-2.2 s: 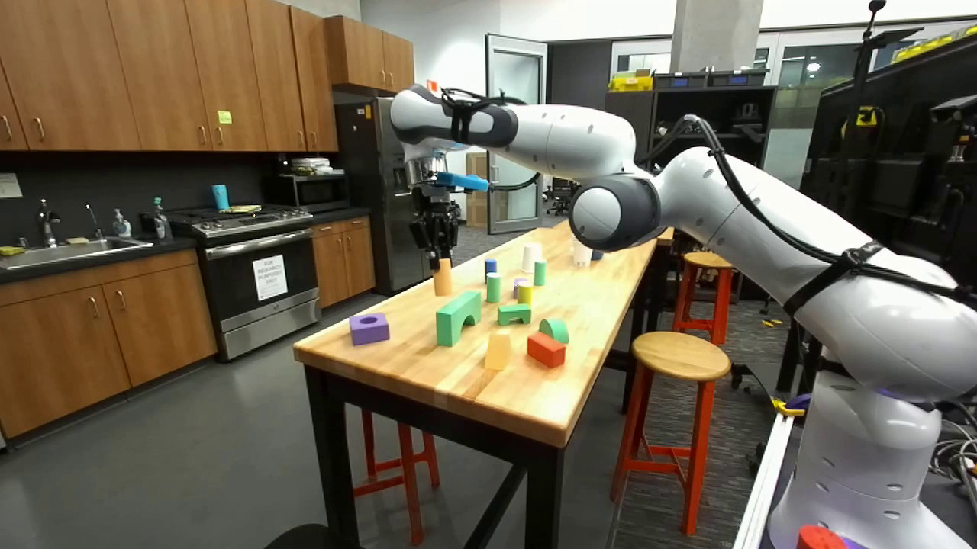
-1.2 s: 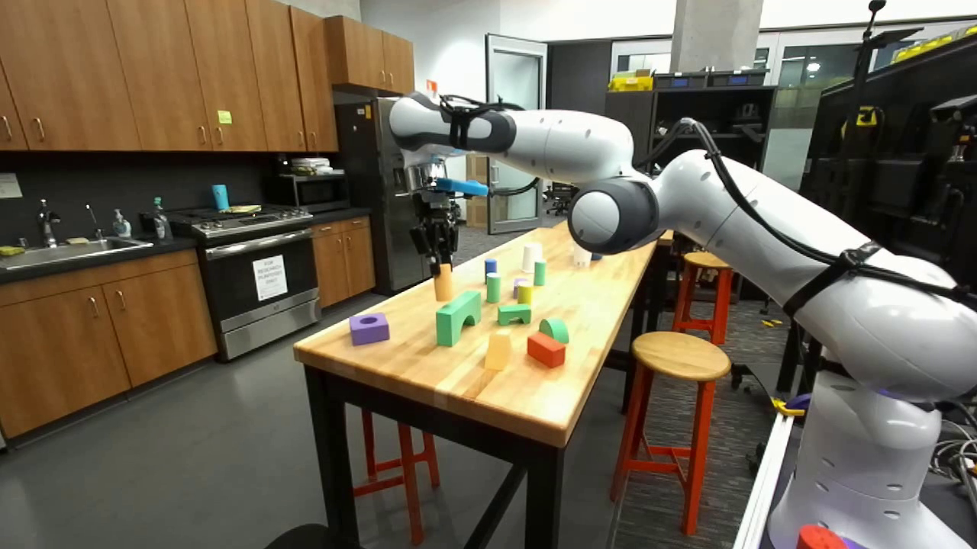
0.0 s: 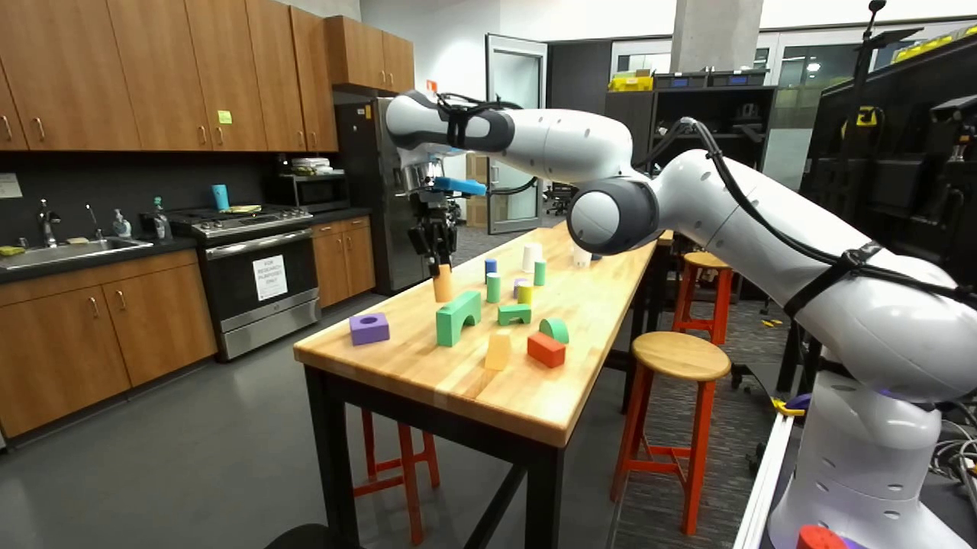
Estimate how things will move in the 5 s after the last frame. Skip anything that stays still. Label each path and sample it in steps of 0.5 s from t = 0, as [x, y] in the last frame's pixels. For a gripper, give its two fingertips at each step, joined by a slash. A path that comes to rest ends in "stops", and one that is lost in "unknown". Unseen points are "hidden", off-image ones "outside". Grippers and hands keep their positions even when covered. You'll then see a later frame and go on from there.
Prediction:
gripper: [447, 274]/[437, 275] [448, 274]/[437, 276] [451, 279]/[440, 281] [451, 279]/[440, 281] [452, 279]/[439, 281] [455, 276]/[433, 279] [456, 275]/[432, 279] [454, 272]/[430, 276] [456, 242]/[432, 248] [471, 213]/[452, 217] [487, 193]/[473, 193]

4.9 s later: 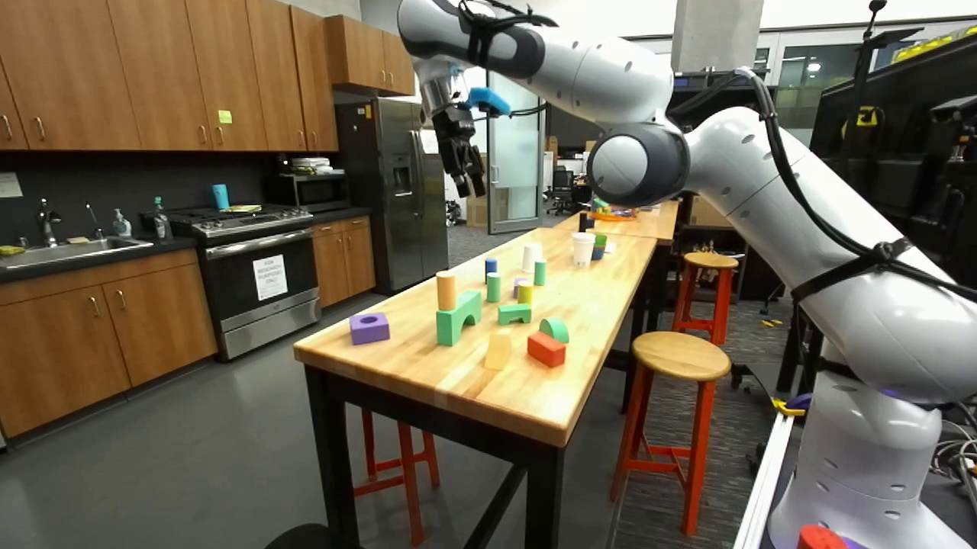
gripper: [482, 197]/[467, 198] [491, 192]/[477, 192] [492, 195]/[478, 196] [514, 181]/[503, 185] [535, 180]/[529, 179] [541, 184]/[536, 180] [543, 183]/[539, 179] [543, 183]/[539, 179] [525, 189]/[517, 185] [484, 187]/[465, 182] [481, 181]/[454, 177]

